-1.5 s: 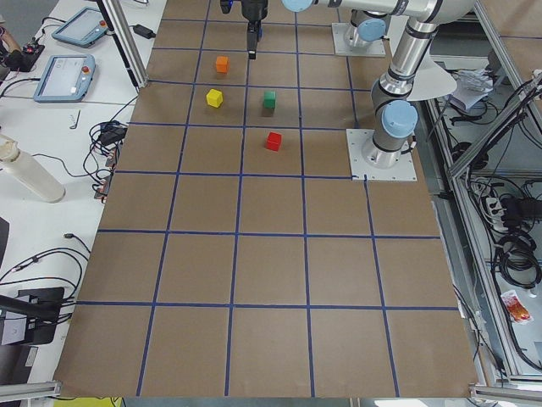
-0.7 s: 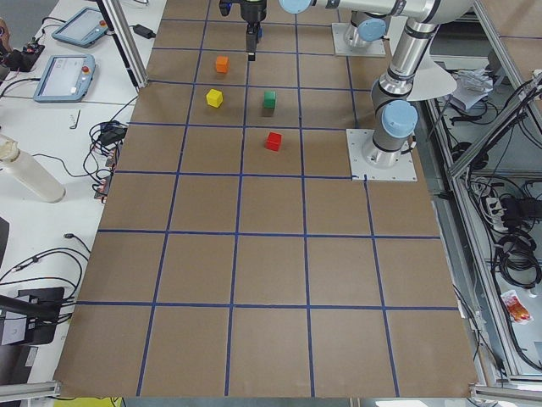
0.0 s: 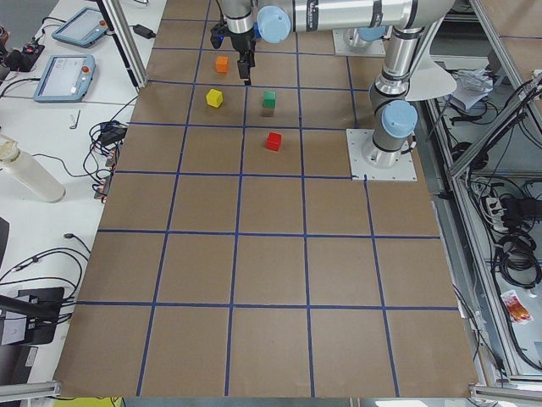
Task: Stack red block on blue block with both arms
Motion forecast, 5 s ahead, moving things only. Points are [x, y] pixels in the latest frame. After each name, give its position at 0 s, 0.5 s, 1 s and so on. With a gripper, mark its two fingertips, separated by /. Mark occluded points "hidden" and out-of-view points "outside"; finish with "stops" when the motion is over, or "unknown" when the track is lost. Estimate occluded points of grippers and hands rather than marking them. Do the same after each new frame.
red block: [274, 142] [274, 142] [274, 142] [274, 142] [274, 142] [266, 127] [254, 102] [246, 82] stops
robot's left gripper: [249, 85]/[252, 68] [261, 120]/[265, 102] [269, 139]/[274, 121] [274, 145]/[279, 129] [275, 147]/[280, 133] [268, 142]/[271, 133] [252, 110]/[254, 100] [248, 86]/[250, 77] [248, 87]/[248, 78] [246, 89]/[247, 80] [244, 85]/[246, 70]

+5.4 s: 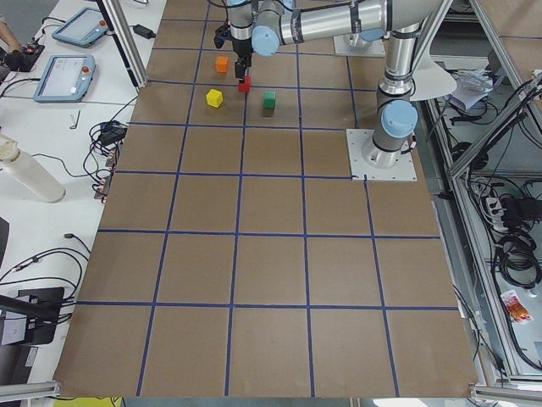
red block: [244, 84] [244, 84] [244, 84] [244, 84] [244, 84] [243, 79] [243, 73] [242, 68] hidden hidden hidden
robot's left gripper: [243, 84]/[249, 68] [258, 73]/[265, 57] [257, 66]/[261, 50] [263, 66]/[267, 50] [261, 63]/[265, 47] stops
robot's right gripper: outside [237, 30]/[240, 19] [237, 61]/[240, 49] [242, 78]/[245, 65] [244, 85]/[247, 73] [245, 87]/[248, 75] [245, 87]/[247, 80] [243, 63]/[246, 56] [249, 25]/[250, 18] [260, 14]/[259, 8] [260, 15]/[258, 9]

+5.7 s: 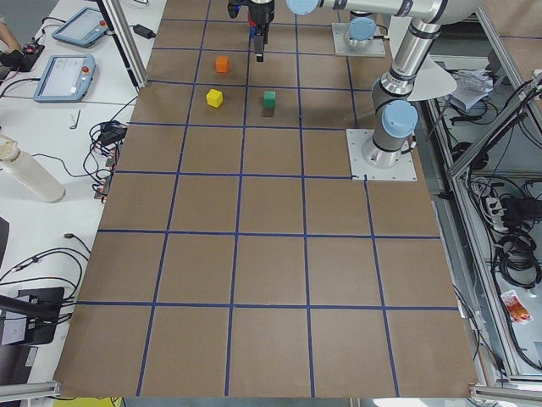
robot's right gripper: [256, 21]/[254, 15] [257, 23]/[255, 17] [257, 24]/[255, 18] [258, 24]/[255, 16] [259, 16]/[255, 6] outside outside outside stops

